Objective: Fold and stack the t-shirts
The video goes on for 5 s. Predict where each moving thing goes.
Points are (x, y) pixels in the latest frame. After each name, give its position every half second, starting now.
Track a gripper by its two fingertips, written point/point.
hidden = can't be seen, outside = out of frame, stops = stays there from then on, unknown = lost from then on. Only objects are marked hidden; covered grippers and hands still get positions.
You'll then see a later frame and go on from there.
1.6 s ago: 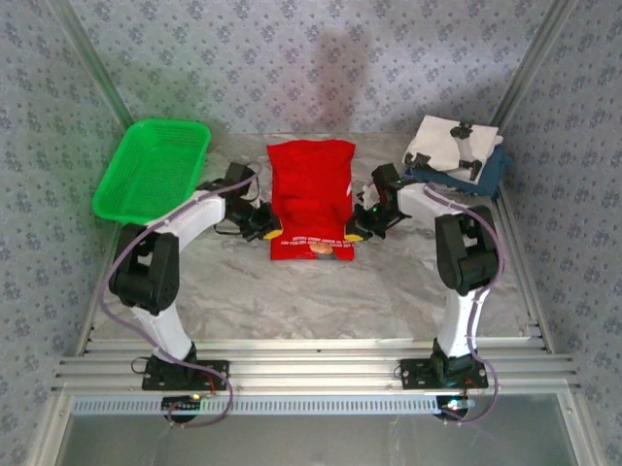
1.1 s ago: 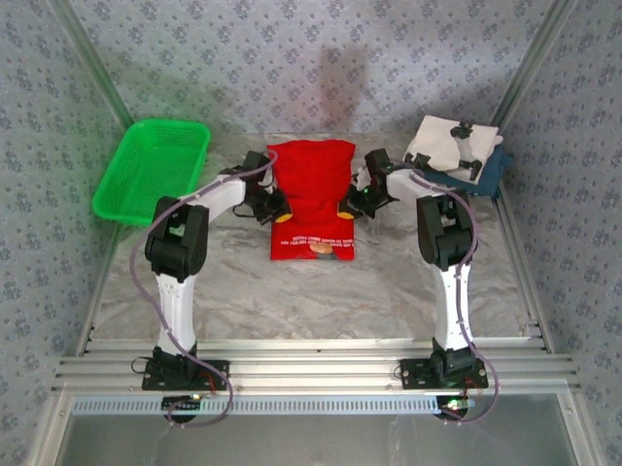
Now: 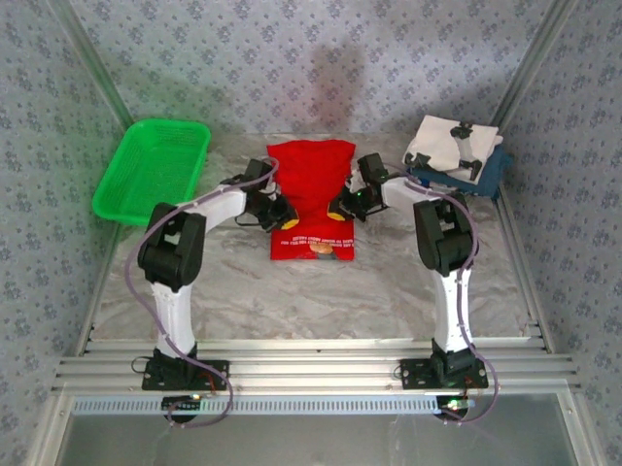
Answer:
red t-shirt with teddy bear print: (312, 200) (312, 200) (312, 200) (312, 200) (312, 200) (313, 201) (315, 203) (315, 244) (311, 250) (312, 243) (311, 236)
robot's left gripper: (294, 223)/(296, 222) (299, 200)/(302, 197) (267, 203)/(282, 189) (269, 250)/(285, 237) (272, 260)/(286, 248) (276, 259)/(284, 253) (278, 259)/(278, 259) (266, 303)/(266, 303) (262, 270)/(262, 270) (271, 227)/(271, 227) (269, 210)/(276, 204)
robot's right gripper: (328, 213)/(330, 215) (331, 196)/(334, 199) (339, 191)/(352, 201) (340, 245)/(356, 256) (339, 251)/(354, 261) (342, 253)/(351, 259) (347, 257)/(348, 257) (350, 310)/(351, 311) (348, 278)/(348, 278) (349, 234)/(350, 235) (347, 212)/(353, 217)

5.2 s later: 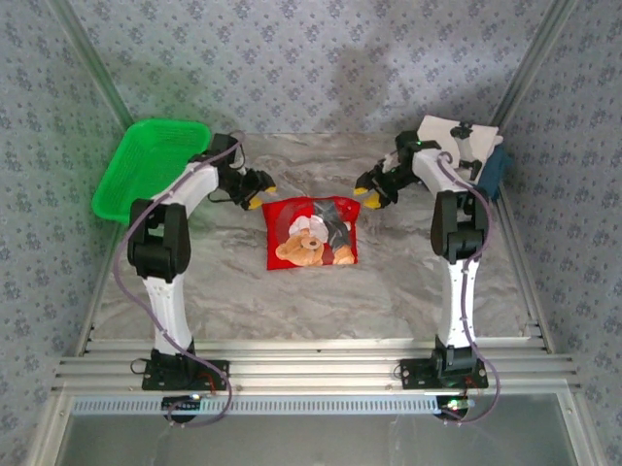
red t-shirt with teddy bear print: (311, 232) (311, 232) (311, 232) (311, 232) (306, 230) (337, 200) (386, 166) (408, 140) (433, 120) (446, 127) (452, 135)
robot's left gripper: (262, 202)/(274, 190) (248, 197)/(264, 184) (266, 214)/(286, 201) (206, 186)/(233, 168) (178, 200)/(207, 182) (180, 207)/(211, 191) (191, 206)/(224, 194) (189, 206)/(222, 194) (187, 207)/(221, 195) (187, 215)/(221, 203) (187, 219)/(221, 206)
robot's right gripper: (354, 194)/(364, 204) (356, 210)/(367, 222) (339, 223)/(358, 232) (335, 227)/(355, 230) (334, 224)/(335, 224) (357, 185)/(358, 185) (399, 143)/(400, 143) (415, 120)/(416, 120) (449, 104)/(450, 104) (482, 113)/(483, 113) (492, 131)/(495, 132)

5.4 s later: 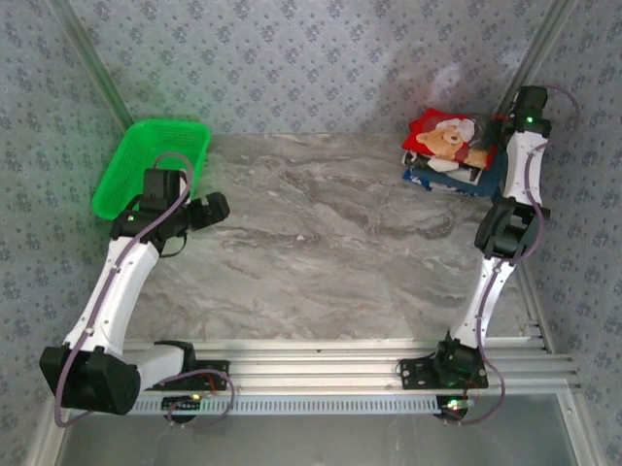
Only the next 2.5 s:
robot's left gripper: (187, 219)/(221, 207) (178, 214)/(213, 202) (152, 259)/(186, 245) (151, 241)/(184, 229) (179, 228)/(212, 224) (179, 226)/(211, 222)
robot's right gripper: (491, 135)/(510, 142) (457, 154)/(492, 163) (439, 253)/(471, 267) (431, 233)/(462, 242) (414, 223)/(446, 226) (414, 221)/(447, 223)

